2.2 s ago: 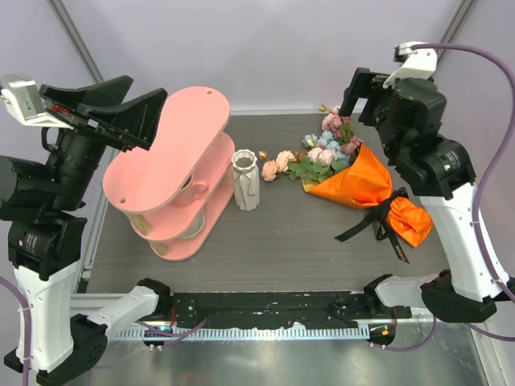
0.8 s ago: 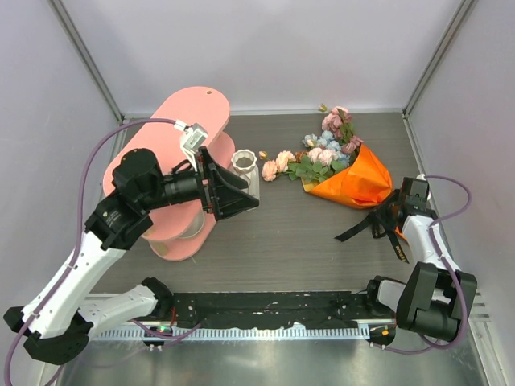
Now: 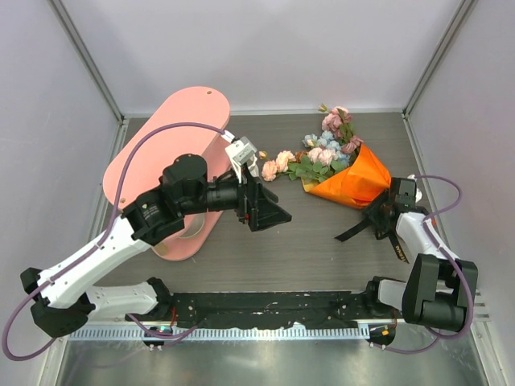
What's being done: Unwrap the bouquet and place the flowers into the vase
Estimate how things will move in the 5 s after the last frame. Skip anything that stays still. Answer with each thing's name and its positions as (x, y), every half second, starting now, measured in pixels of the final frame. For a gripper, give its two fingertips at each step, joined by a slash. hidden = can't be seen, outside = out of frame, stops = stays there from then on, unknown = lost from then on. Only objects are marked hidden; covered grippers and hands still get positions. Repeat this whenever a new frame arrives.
orange wrapping paper: (369, 191) (369, 188) (367, 177) (365, 190) (358, 201) stops
black ribbon with gold lettering: (381, 220) (380, 218) (374, 192) (367, 209) (359, 225) (356, 226) (356, 225) (358, 225) (359, 223) stops
robot's left gripper: (278, 199)/(291, 215) (279, 200)/(292, 217) (282, 203)/(296, 220) (299, 198)/(315, 213) (328, 196)/(344, 211) (330, 197)/(342, 208) (331, 201)/(343, 210) (335, 200)/(344, 208) (346, 187)/(346, 187) (353, 194)/(354, 195) (354, 194)/(355, 194)
robot's right gripper: (364, 213)/(374, 222) (367, 213)/(367, 213) (387, 151)/(387, 151) (367, 192)/(367, 192) (361, 205)/(371, 216) (359, 204)/(366, 212) (366, 201)/(374, 210) (365, 205)/(365, 205) (371, 195)/(371, 195) stops

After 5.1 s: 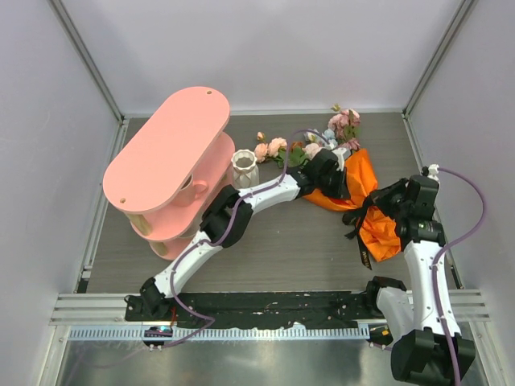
black ribbon with gold lettering: (362, 223) (375, 191) (369, 203) (367, 206) (367, 205) (368, 202) (369, 199) (369, 199) (368, 198) (369, 196) (376, 189)
robot's left gripper: (350, 197)/(350, 197) (351, 196)/(351, 196) (349, 198)/(356, 199) (349, 199)/(358, 201) stops
robot's right gripper: (373, 193)/(373, 193) (400, 126)/(400, 126) (386, 147)/(404, 164) (372, 191)/(389, 205) (363, 203)/(370, 211) (372, 206)/(372, 206) (436, 143)/(444, 155) (372, 198)/(384, 212) (364, 206)/(369, 213) (375, 201)/(375, 201) (419, 162)/(427, 176)

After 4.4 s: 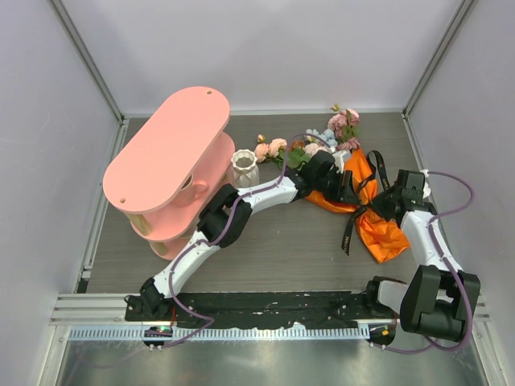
orange wrapping paper: (358, 202) (358, 202) (358, 202) (358, 202) (358, 202) (358, 200) (359, 195) (360, 190) (362, 191) (364, 197) (366, 204)
black ribbon with gold lettering: (368, 197) (375, 190) (381, 186) (383, 185) (383, 185) (383, 185) (385, 183) (386, 182) (387, 185) (387, 190) (388, 196)
robot's left gripper: (350, 202)/(358, 203) (350, 201)/(359, 203) (351, 202)/(359, 203) (352, 201)/(359, 202) (352, 202)/(359, 203) (352, 202)/(359, 203) (352, 202)/(359, 203) (356, 199)/(360, 199) (363, 191)/(367, 191) (351, 201)/(358, 201) (364, 193)/(371, 193)
robot's right gripper: (371, 204)/(371, 204) (425, 161)/(432, 174) (369, 204)/(373, 209) (360, 207)/(364, 209) (363, 208)/(366, 210) (363, 208)/(368, 211) (365, 209)/(366, 210) (367, 199)/(367, 199) (383, 184)/(383, 184) (371, 208)/(371, 208) (373, 205)/(380, 211)

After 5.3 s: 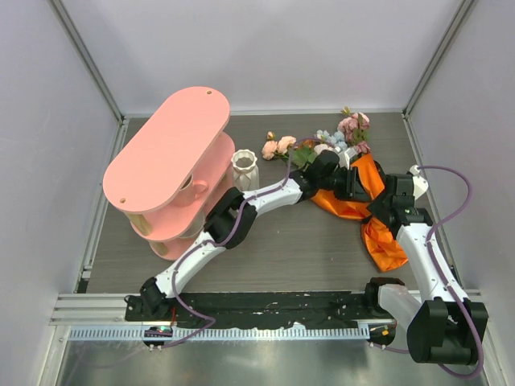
black ribbon with gold lettering: (389, 199) (388, 199) (387, 199) (386, 198) (387, 197) (388, 195) (389, 199) (389, 204) (389, 203) (389, 203) (396, 186)
robot's left gripper: (364, 200)/(370, 199) (357, 209)/(362, 208) (355, 208)/(359, 207) (353, 208)/(358, 207) (353, 207)/(357, 207) (352, 205)/(356, 204) (348, 209)/(355, 208) (368, 194)/(373, 193) (359, 207)/(364, 206) (357, 208)/(362, 207) (355, 207)/(357, 206)
robot's right gripper: (373, 207)/(380, 213) (374, 210)/(383, 217) (396, 207)/(402, 215) (386, 205)/(391, 212) (388, 210)/(388, 211) (401, 193)/(401, 193) (388, 205)/(388, 205) (388, 207)/(397, 217) (381, 206)/(397, 223) (375, 219)/(380, 225) (378, 195)/(378, 195)

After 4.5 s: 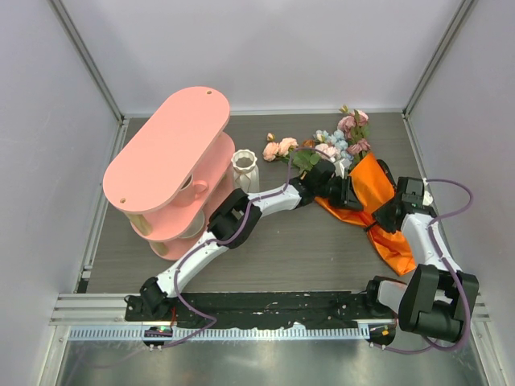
orange wrapping paper: (374, 210) (375, 209) (375, 208) (375, 208) (375, 208) (380, 205) (395, 198) (399, 198) stops
black ribbon with gold lettering: (389, 203) (397, 184) (404, 165) (378, 177) (343, 198) (312, 214) (260, 234) (248, 240) (264, 240) (255, 244) (232, 252)
robot's left gripper: (357, 208)/(362, 207) (355, 206)/(357, 206) (354, 203)/(355, 203) (354, 204)/(355, 204) (352, 193)/(357, 193) (267, 161)/(281, 167) (159, 181)/(172, 192) (176, 185)/(190, 199) (259, 192)/(276, 201) (245, 192)/(261, 202) (238, 194)/(254, 205)
robot's right gripper: (375, 218)/(379, 223) (381, 188)/(381, 188) (429, 112)/(429, 112) (462, 15)/(462, 15) (358, 134)/(358, 134) (336, 166)/(336, 166) (196, 201)/(196, 201) (289, 181)/(289, 181) (301, 227)/(301, 227) (285, 228)/(285, 228) (224, 241)/(226, 241)

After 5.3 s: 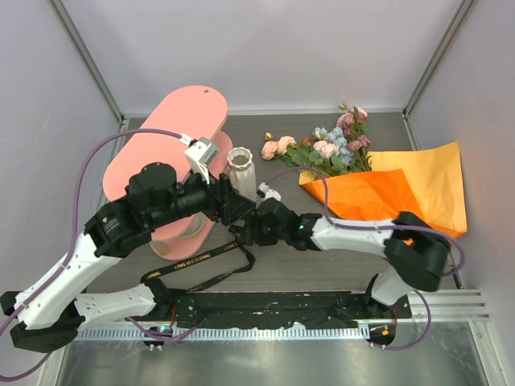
orange wrapping paper: (399, 199) (399, 199) (399, 199) (399, 199) (399, 199) (399, 199) (398, 200) (393, 203) (383, 208) (380, 215) (376, 221)
black ribbon with gold lettering: (220, 257) (222, 253) (215, 260) (211, 263) stops
robot's left gripper: (240, 193)/(256, 203) (258, 192)/(274, 203) (258, 191)/(274, 202) (272, 182)/(288, 194) (284, 206)/(295, 221) (272, 232)/(278, 255) (271, 234)/(276, 257) (278, 236)/(285, 256) (284, 236)/(293, 253) (292, 234)/(302, 250) (304, 229)/(315, 243)
robot's right gripper: (240, 240)/(253, 239) (299, 209)/(308, 213) (249, 232)/(256, 232) (323, 173)/(340, 183) (410, 166)/(427, 183) (388, 173)/(401, 182) (396, 173)/(396, 173) (387, 194)/(387, 194) (336, 219)/(336, 219) (336, 202)/(361, 216) (369, 188)/(395, 202)

